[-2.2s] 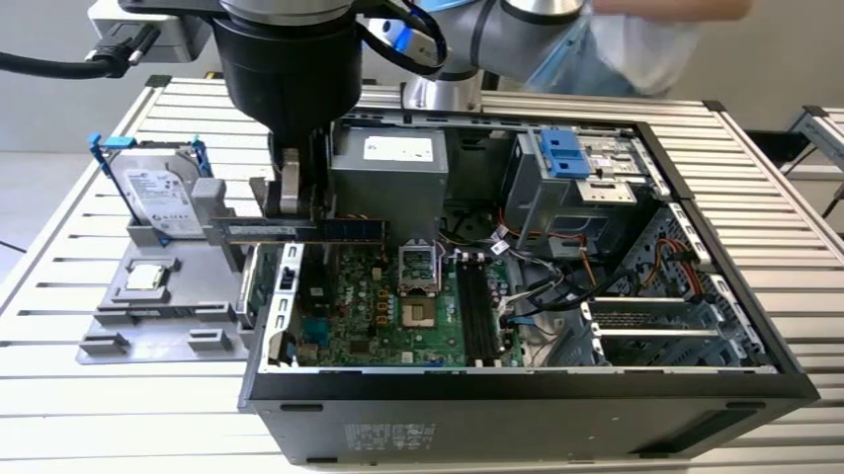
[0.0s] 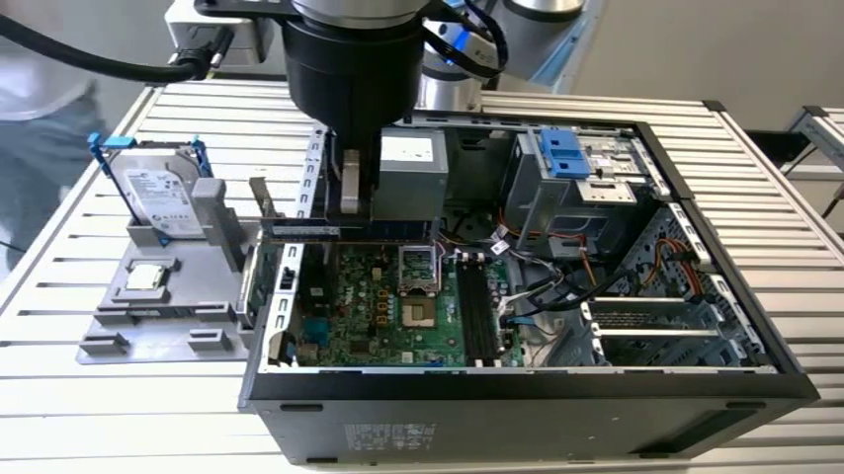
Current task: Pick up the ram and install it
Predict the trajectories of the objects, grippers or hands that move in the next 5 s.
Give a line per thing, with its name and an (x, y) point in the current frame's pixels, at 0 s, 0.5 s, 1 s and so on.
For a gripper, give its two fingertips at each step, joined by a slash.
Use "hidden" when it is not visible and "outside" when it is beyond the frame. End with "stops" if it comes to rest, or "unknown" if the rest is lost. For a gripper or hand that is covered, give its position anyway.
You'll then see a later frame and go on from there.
blue RAM stick: (346, 230) (355, 230) (365, 230) (374, 230) (384, 230) (398, 230) (411, 230) (423, 231) (434, 231) (444, 231) (455, 232)
gripper: (355, 233)/(355, 233) (365, 233)/(365, 233) (374, 233)/(374, 233) (383, 233)/(383, 233) (393, 233)/(393, 233) (403, 233)/(403, 233) (422, 233)/(422, 233) (433, 233)/(433, 233) (445, 234)/(445, 234) (454, 234)/(454, 234) (463, 234)/(463, 234)

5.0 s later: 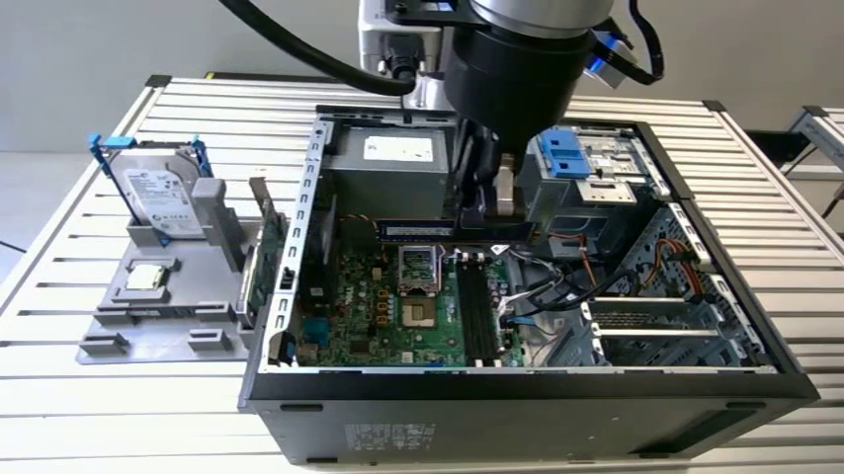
blue RAM stick: (455, 232) (464, 231) (473, 231) (481, 230) (486, 229) (490, 229) (494, 229) (502, 230) (509, 230) (515, 230) (518, 230)
gripper: (463, 234)/(463, 234) (473, 234)/(473, 234) (482, 234)/(482, 234) (490, 234)/(490, 234) (494, 234)/(494, 234) (498, 234)/(498, 234) (502, 233)/(502, 233) (512, 233)/(512, 233) (519, 234)/(519, 234) (522, 234)/(522, 234) (526, 234)/(526, 234)

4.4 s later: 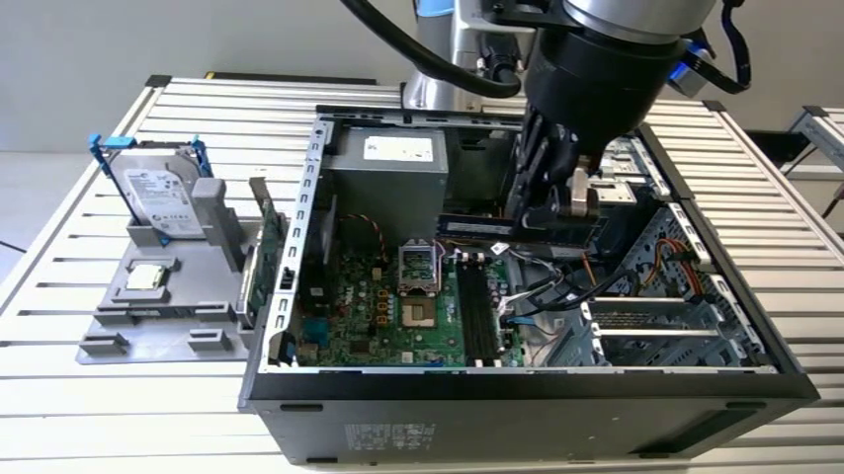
blue RAM stick: (514, 230) (517, 230) (520, 230) (524, 230) (528, 230) (532, 230) stops
gripper: (521, 234)/(521, 234) (525, 234)/(525, 234) (529, 234)/(529, 234) (532, 234)/(532, 234) (536, 234)/(536, 234) (539, 234)/(539, 234) stops

